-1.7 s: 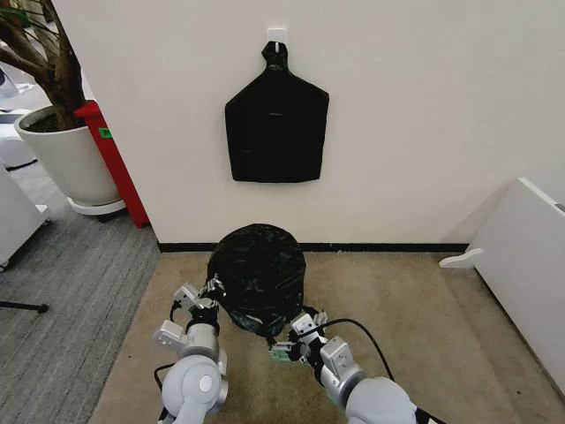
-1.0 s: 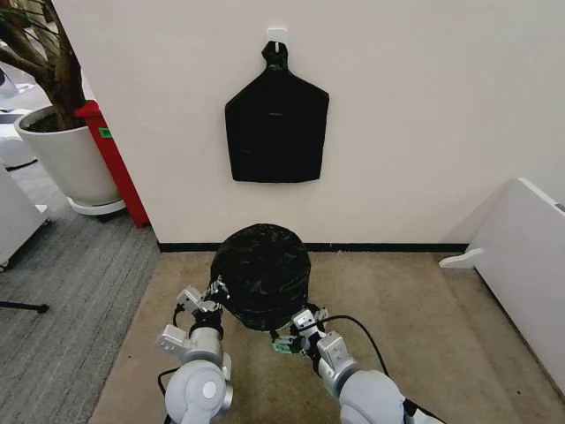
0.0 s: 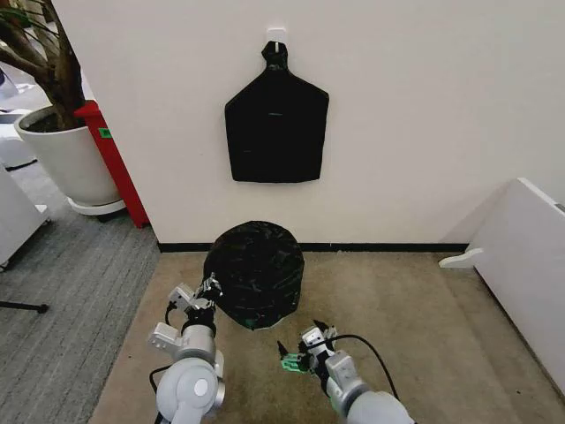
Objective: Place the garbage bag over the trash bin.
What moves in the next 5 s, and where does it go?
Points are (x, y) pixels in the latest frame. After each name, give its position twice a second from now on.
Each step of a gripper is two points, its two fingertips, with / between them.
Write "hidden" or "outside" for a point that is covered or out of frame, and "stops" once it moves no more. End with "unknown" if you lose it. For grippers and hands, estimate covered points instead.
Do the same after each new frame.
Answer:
black garbage bag: (254, 274) (258, 274) (260, 275) (260, 277) (256, 276) (261, 285) (273, 287) (279, 283) (284, 286) (289, 289) (290, 291)
light green trash bin: (255, 277) (258, 278) (260, 279) (260, 280) (256, 279) (260, 286) (272, 286) (279, 284) (283, 285) (288, 286) (290, 287)
robot's left gripper: (210, 270)/(211, 269) (213, 273)/(214, 272) (214, 272)/(215, 271) (215, 272)/(216, 271) (210, 270)/(211, 269) (215, 273)/(216, 272) (238, 272)/(239, 271) (241, 268)/(242, 267) (246, 266)/(248, 265) stops
robot's right gripper: (309, 322)/(279, 341) (312, 300)/(280, 315) (313, 301)/(283, 315) (313, 311)/(284, 325) (321, 320)/(290, 334) (334, 270)/(299, 283) (280, 257)/(263, 267) (275, 279)/(275, 279) (276, 288)/(275, 288) stops

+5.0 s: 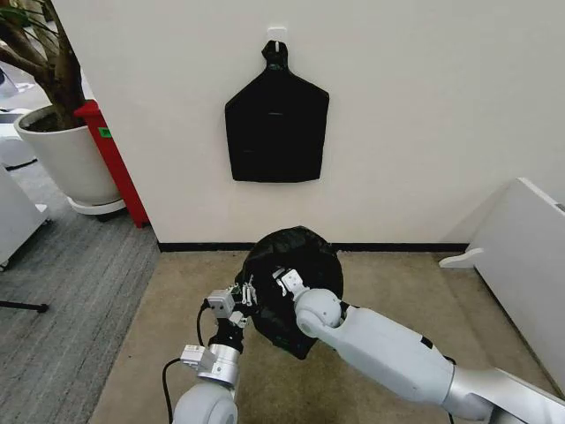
black garbage bag: (290, 291) (290, 289) (290, 289) (289, 288) (289, 288) (284, 286) (280, 285) (281, 288) (289, 290) (291, 288) (287, 291)
robot's right gripper: (278, 285)/(278, 285) (283, 271)/(283, 272) (280, 264)/(280, 264) (272, 276)/(272, 276) (274, 271)/(274, 272) (273, 267)/(273, 267) (267, 272)/(264, 274) (284, 241)/(264, 254) (312, 193)/(281, 213) (314, 167)/(294, 197) (298, 178)/(300, 213)

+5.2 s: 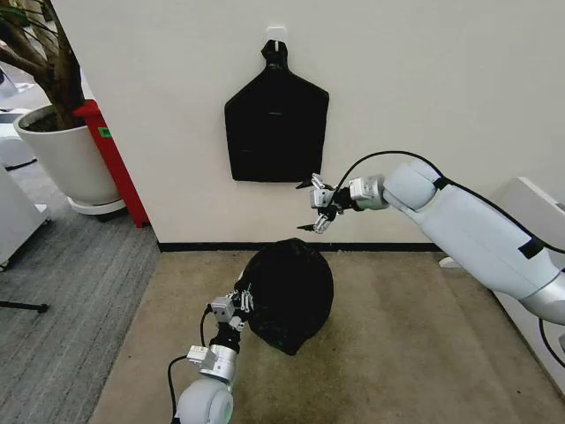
black garbage bag: (286, 294) (288, 293) (292, 292) (293, 292) (293, 291) (285, 287) (283, 284) (285, 285) (281, 291) (275, 295) (268, 299)
light green trash bin: (284, 291) (286, 290) (289, 290) (290, 289) (290, 289) (284, 287) (283, 286) (285, 290) (281, 298) (275, 304) (268, 309)
robot's left gripper: (246, 274)/(248, 274) (248, 272)/(249, 272) (252, 272)/(254, 273) (258, 272)/(259, 273) (254, 272)/(256, 272) (247, 271)/(249, 271) (237, 271)/(238, 270) (240, 282)/(241, 280) (239, 291)/(240, 290) (240, 298)/(241, 297) (232, 299)/(243, 287)
robot's right gripper: (297, 190)/(299, 224) (299, 207)/(304, 239) (300, 208)/(305, 239) (285, 210)/(291, 241) (288, 202)/(294, 233) (293, 185)/(296, 219) (347, 118)/(317, 149) (355, 169)/(320, 192) (345, 194)/(313, 219) (337, 196)/(306, 222) (338, 192)/(306, 219)

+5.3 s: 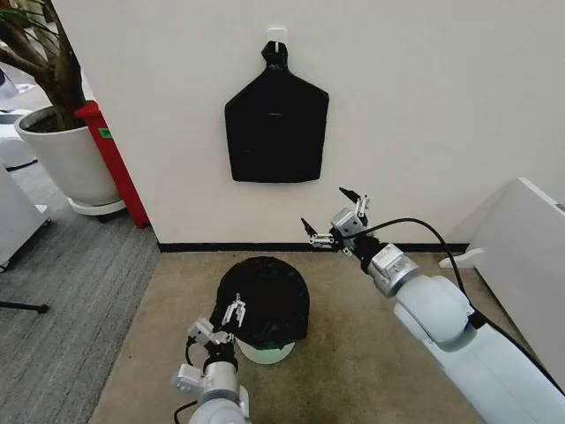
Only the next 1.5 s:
robot's left gripper: (218, 308)/(236, 289) (199, 309)/(224, 290) (180, 277)/(213, 270) (188, 247)/(218, 250)
robot's right gripper: (338, 190)/(306, 217) (340, 184)/(307, 210) (370, 197)/(332, 206) (387, 240)/(354, 239)

